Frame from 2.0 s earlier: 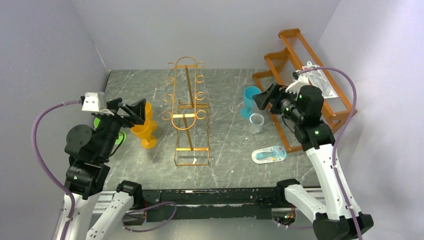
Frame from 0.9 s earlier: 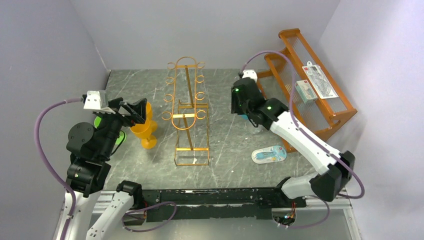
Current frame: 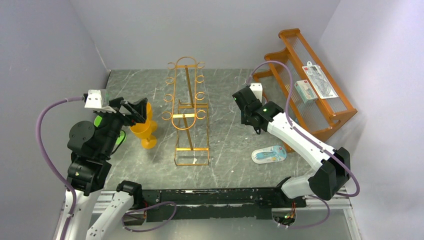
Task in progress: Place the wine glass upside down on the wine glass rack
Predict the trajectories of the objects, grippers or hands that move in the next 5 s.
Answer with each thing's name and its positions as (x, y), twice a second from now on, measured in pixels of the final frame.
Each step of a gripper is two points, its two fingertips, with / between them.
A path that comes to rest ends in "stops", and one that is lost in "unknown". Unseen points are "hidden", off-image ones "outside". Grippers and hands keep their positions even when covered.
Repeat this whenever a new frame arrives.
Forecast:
clear wine glass: hidden hidden hidden hidden (234, 66) (222, 66) (218, 64) (217, 64) (212, 57) (170, 37) (138, 47)
robot's left gripper: (123, 97)/(145, 97) (124, 95)/(146, 95) (123, 87)/(145, 88) (154, 61)/(165, 64) (209, 73)/(211, 68) (211, 67)/(212, 62) (210, 60)/(209, 57) (211, 58)/(211, 58) (208, 52)/(208, 52) (165, 29)/(165, 28) (132, 40)/(132, 40)
robot's right gripper: (247, 118)/(253, 118) (246, 120)/(247, 120) (244, 108)/(245, 108) (255, 86)/(256, 86) (245, 76)/(245, 76) (233, 76)/(234, 75) (232, 76)/(232, 75) (231, 77)/(231, 76) (230, 80)/(235, 73) (240, 82)/(248, 74) (239, 90)/(248, 84)

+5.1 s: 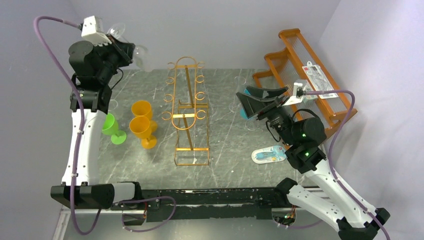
clear wine glass: (132, 50) (144, 59) (152, 65) (159, 70) (167, 74) (169, 76) (170, 74) (172, 74) (173, 76) (174, 78) (170, 80)
robot's left gripper: (132, 44)/(133, 44) (145, 63)/(146, 63) (154, 61)/(154, 61) (160, 68)/(161, 68) (170, 73)/(170, 74) (170, 72)/(170, 73) (172, 72)/(172, 73) (173, 71)/(174, 72) (175, 73)/(175, 74) (171, 72)/(177, 80) (149, 77)/(163, 83)
robot's right gripper: (238, 91)/(247, 86) (234, 96)/(245, 92) (236, 98)/(246, 95) (235, 101)/(244, 98) (234, 102)/(243, 99) (233, 103)/(241, 100) stops

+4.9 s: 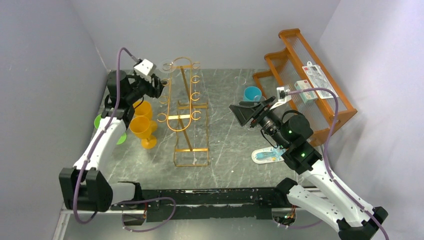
clear wine glass: (170, 80) (173, 80) (173, 80) (173, 80) (171, 76) (170, 72) stops
robot's left gripper: (156, 75)/(167, 83) (136, 86)/(154, 89) (135, 91)/(152, 91) (145, 101)/(160, 102) (146, 102)/(161, 104) (146, 103)/(161, 105) (143, 99)/(158, 101) (138, 97)/(154, 100) stops
robot's right gripper: (231, 105)/(239, 102) (229, 103)/(240, 102) (212, 112)/(221, 108) (196, 124)/(200, 121) (194, 121)/(196, 121) (194, 113)/(198, 113) (202, 113)/(210, 111) (229, 96)/(240, 97) (251, 96)/(259, 98) (250, 101)/(254, 102) (250, 103)/(250, 103)

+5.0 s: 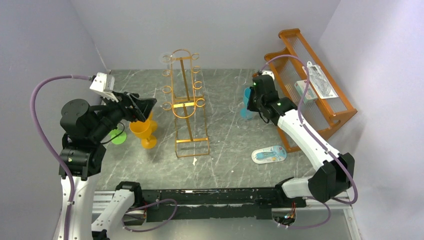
clear champagne flute: (252, 111) (245, 102) (250, 76) (250, 65) (250, 57) (245, 55) (245, 59) (243, 61) stops
robot's left gripper: (139, 94)/(155, 98) (141, 85)/(155, 90) (149, 65)/(158, 68) (187, 59)/(194, 62) (220, 63)/(226, 62) (235, 72)/(244, 65) (229, 55)/(233, 50) (234, 55)/(237, 50) (234, 60)/(238, 52) (232, 56)/(236, 51) (235, 54)/(236, 53)
robot's right gripper: (250, 103)/(250, 103) (249, 97)/(249, 97) (263, 79)/(263, 79) (264, 70)/(264, 70) (267, 65)/(268, 65) (265, 64)/(265, 64) (270, 70)/(270, 70) (267, 71)/(267, 71) (271, 72)/(271, 72) (269, 74)/(269, 74) (269, 75)/(269, 75)

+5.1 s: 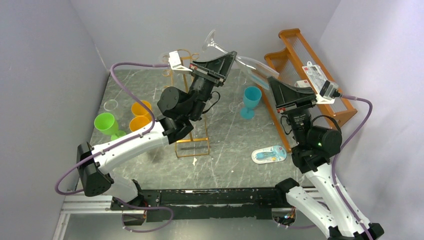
clear champagne flute: (242, 62) (232, 60) (187, 43) (145, 33) (119, 43) (133, 65) (144, 77) (155, 82) (158, 83) (164, 85) (165, 87)
robot's left gripper: (235, 53)/(236, 52) (225, 48)/(226, 48) (173, 26)/(174, 26) (138, 20)/(139, 20) (110, 34)/(111, 34) (133, 65)/(133, 65) (146, 75)/(147, 75) (159, 78)/(160, 78) (161, 77)/(161, 78) (165, 78)/(166, 79) (167, 82)/(168, 83)
robot's right gripper: (269, 76)/(269, 76) (266, 80)/(266, 78) (265, 81)/(266, 80) (265, 82)/(268, 81) (265, 82)/(268, 81) (253, 88)/(258, 89) (244, 96)/(250, 98) stops

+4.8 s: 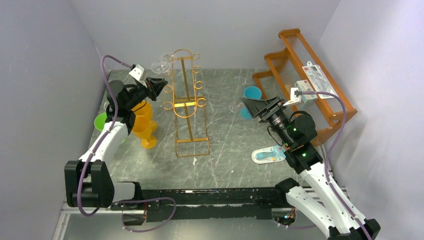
blue goblet: (250, 102) (250, 102) (250, 102) (250, 102) (250, 102) (250, 102) (250, 102) (250, 102) (249, 101) (243, 96) (242, 91)
robot's left gripper: (166, 81)/(167, 82) (166, 81)/(167, 82) (168, 81)/(168, 82) (170, 84)/(171, 84) (165, 82)/(173, 88) (153, 89)/(165, 94) (132, 104)/(151, 105) (121, 96)/(142, 98) (122, 89)/(144, 92) (124, 86)/(146, 90) (133, 73)/(152, 79)
robot's right gripper: (243, 98)/(249, 99) (243, 98)/(249, 100) (243, 98)/(249, 100) (243, 98)/(249, 100) (243, 99)/(249, 100) (244, 100)/(251, 102) (248, 95)/(259, 99) (241, 97)/(250, 98) (243, 100)/(245, 100) (240, 100)/(240, 100) (249, 82)/(249, 82)

